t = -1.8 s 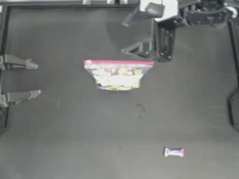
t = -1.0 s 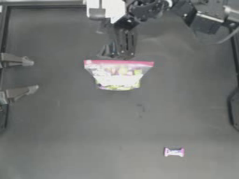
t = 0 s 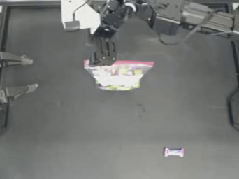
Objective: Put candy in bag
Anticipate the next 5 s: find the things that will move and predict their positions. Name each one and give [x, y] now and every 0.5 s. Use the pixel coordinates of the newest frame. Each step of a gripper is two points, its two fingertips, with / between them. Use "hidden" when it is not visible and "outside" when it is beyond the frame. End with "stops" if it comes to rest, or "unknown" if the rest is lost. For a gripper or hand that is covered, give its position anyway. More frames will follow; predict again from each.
right gripper: [87, 44]/[88, 66] [86, 48]/[87, 70] [86, 52]/[87, 72] [86, 54]/[87, 73] [86, 55]/[87, 73] [86, 57]/[87, 74] [87, 61]/[88, 69] [88, 63]/[89, 67] [89, 65]/[89, 67] [90, 65]/[90, 68] [90, 66]/[91, 68]

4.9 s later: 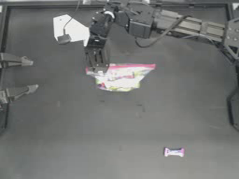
left gripper: [33, 63]/[38, 86] [35, 63]/[40, 86] [37, 64]/[42, 86] [45, 62]/[50, 84] [56, 60]/[62, 81] [70, 57]/[76, 78] [81, 55]/[88, 76] [87, 54]/[94, 75] [91, 53]/[98, 75] [93, 55]/[100, 77] [95, 60]/[99, 74]
right gripper: [90, 66]/[91, 68] [90, 65]/[91, 68] [90, 65]/[91, 67] [93, 66]/[94, 68] [97, 68]/[98, 70] stops

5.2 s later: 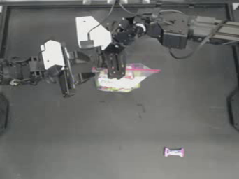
left gripper: [96, 62]/[99, 73] [97, 66]/[99, 71] [98, 69]/[98, 70] [98, 69]/[98, 71] [98, 74]/[98, 75] [99, 74]/[99, 76] [98, 73]/[98, 74] stops
right gripper: [97, 67]/[97, 70] [97, 67]/[97, 70] [97, 67]/[97, 70] [98, 68]/[98, 70] [99, 71]/[99, 73] [103, 72]/[103, 74] [109, 70]/[109, 73] [117, 68]/[117, 70] [127, 67]/[128, 69] [137, 67]/[137, 69] [145, 67]/[145, 69]

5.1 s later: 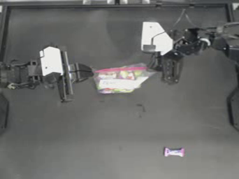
clear zip bag of candies: [122, 78] [123, 78] [124, 79] [125, 79] [126, 80] [125, 85] [124, 92] [123, 96] [122, 100] [121, 102] [121, 102]
left gripper: [98, 72]/[98, 74] [98, 72]/[98, 74] [98, 73]/[98, 74] [97, 73]/[97, 74] [97, 73]/[97, 74] [96, 78]/[96, 79] [96, 86]/[96, 87] [95, 90]/[95, 91] [96, 95]/[96, 96] [96, 96]/[96, 97] [99, 96]/[99, 98]
right gripper: [147, 67]/[147, 69] [154, 67]/[154, 69] [157, 68]/[158, 70] [159, 69]/[159, 71] [160, 70]/[160, 72] [157, 75]/[158, 77] [155, 83]/[155, 85] [153, 87]/[154, 89] [152, 93]/[152, 95] [149, 95]/[150, 97] [147, 97]/[147, 100]

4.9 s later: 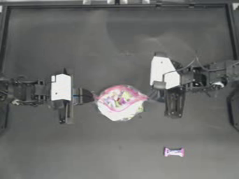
right gripper: [147, 97]/[148, 99] [147, 98]/[147, 101] [146, 99]/[146, 101] [145, 97]/[145, 104] [146, 88]/[146, 111] [154, 85]/[154, 108] [167, 81]/[167, 105] [181, 86]/[182, 110] [189, 101]/[188, 126] [189, 118]/[188, 141] [181, 134]/[180, 153]

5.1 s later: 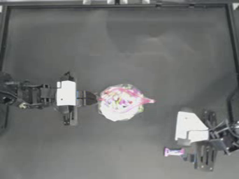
pink and white wrapped candy: [174, 152] [174, 152] [174, 152] hidden hidden hidden hidden [154, 124] [136, 110] [117, 100] [112, 100]
right gripper: [180, 137]/[179, 155] [175, 142]/[174, 161] [172, 144]/[170, 161] [169, 146]/[168, 159] [168, 148]/[168, 156] [168, 150]/[168, 155] [166, 142]/[166, 147] [151, 122]/[151, 127] [134, 108]/[133, 112] [116, 98]/[115, 103] [110, 97]/[110, 102]

